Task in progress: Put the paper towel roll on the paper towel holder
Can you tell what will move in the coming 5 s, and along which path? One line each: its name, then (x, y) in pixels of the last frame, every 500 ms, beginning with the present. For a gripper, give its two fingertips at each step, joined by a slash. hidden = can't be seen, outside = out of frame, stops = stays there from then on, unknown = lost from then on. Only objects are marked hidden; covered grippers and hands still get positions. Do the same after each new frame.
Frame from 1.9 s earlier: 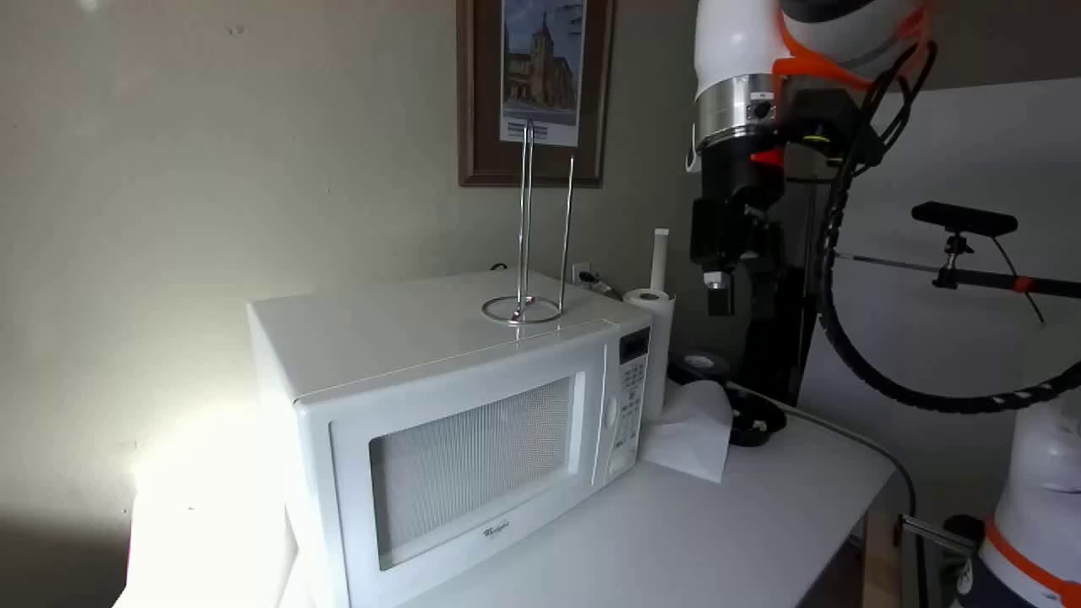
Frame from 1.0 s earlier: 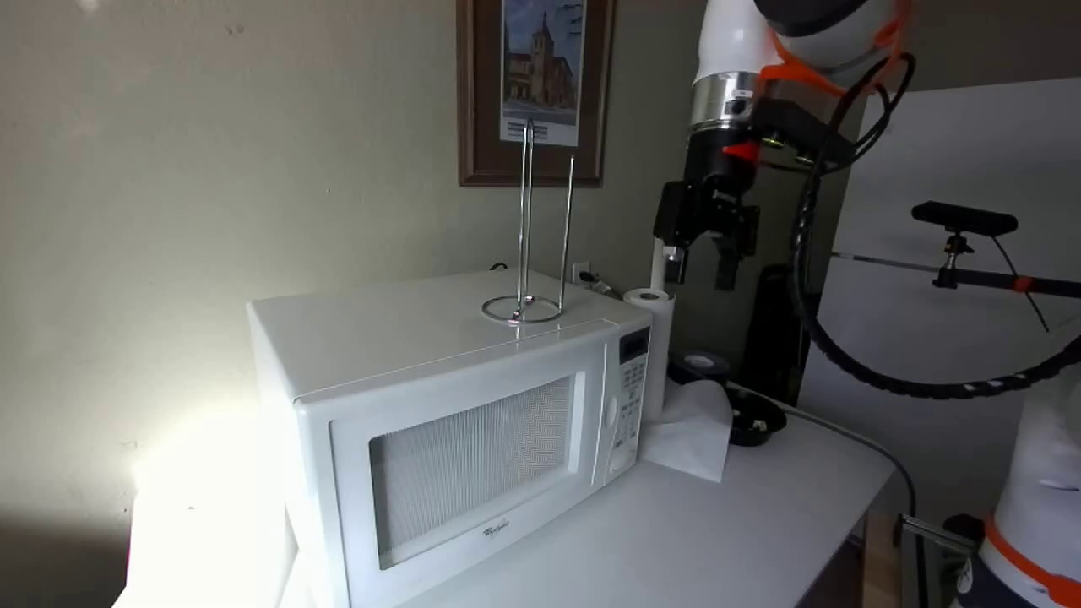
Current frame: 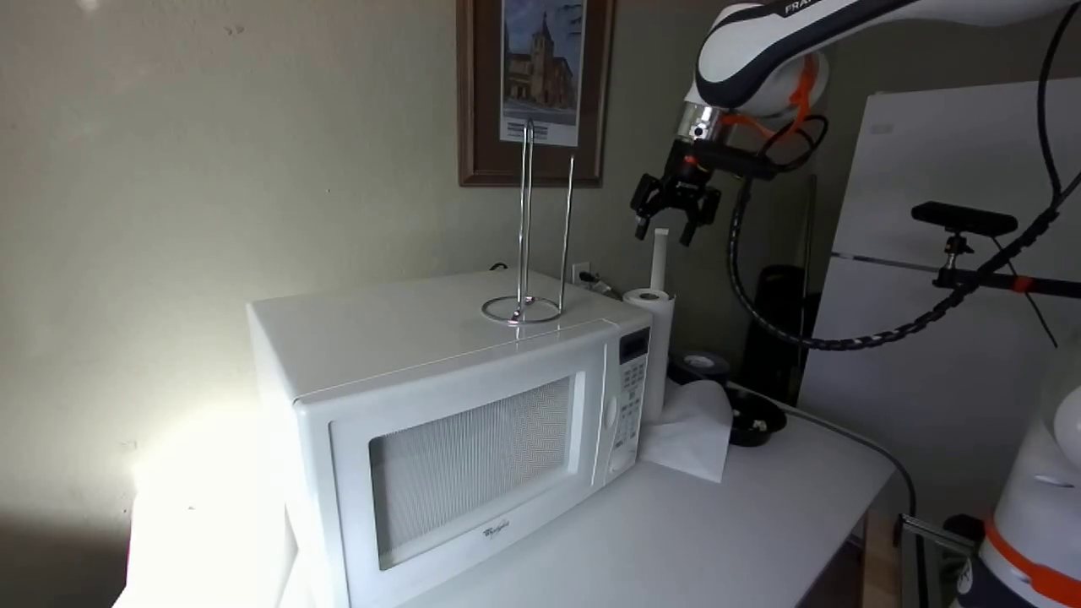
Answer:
white paper towel roll: (644, 356) (644, 356) (644, 356) (644, 356) (644, 356) (644, 356) (645, 355) (641, 341) (634, 298) (627, 250) (624, 234)
gripper: (683, 245)/(642, 240) (691, 240)/(650, 236) (694, 257)/(654, 255) (699, 276)/(661, 277) (694, 291)/(657, 293) (682, 299)/(649, 300) (668, 304)/(655, 304) (662, 293)/(657, 293) (659, 245)/(654, 244) (658, 193)/(653, 193) (657, 183)/(652, 183)

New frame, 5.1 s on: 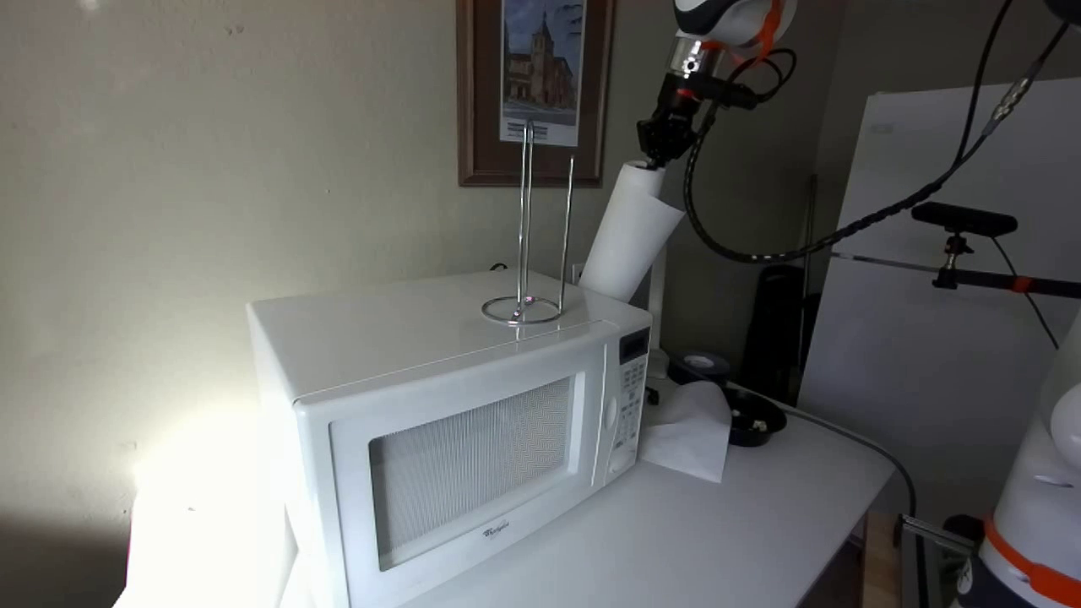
white paper towel roll: (623, 233) (607, 187) (602, 142) (599, 106) (600, 92) (594, 52) (592, 32) (594, 26) (596, 29) (593, 32) (588, 42)
gripper: (655, 180)/(651, 179) (645, 119)/(641, 118) (643, 71)/(639, 69) (644, 37)/(641, 35) (642, 17)/(639, 14) outside outside outside outside outside outside

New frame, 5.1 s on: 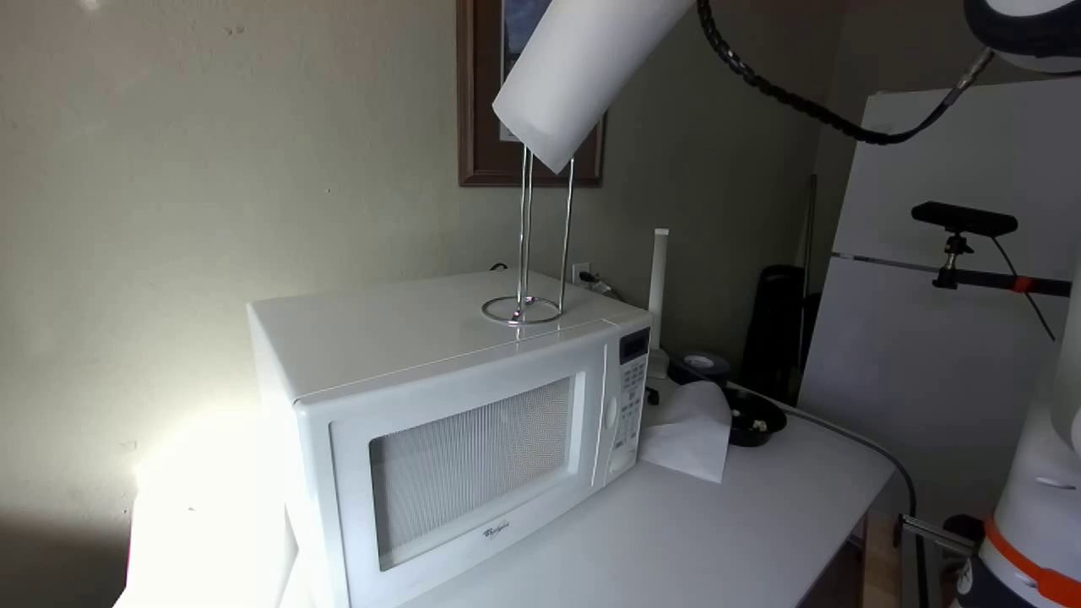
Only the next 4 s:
white paper towel roll: (588, 44) (588, 57) (591, 71) (591, 87) (592, 102) (584, 124) (549, 208) (547, 220) (547, 220)
chrome wire paper towel holder: (530, 235) (541, 237) (556, 238) (559, 236) (562, 235) (560, 235) (549, 236) stops
gripper: outside outside outside outside outside (628, 12)/(623, 2) (634, 12)/outside stops

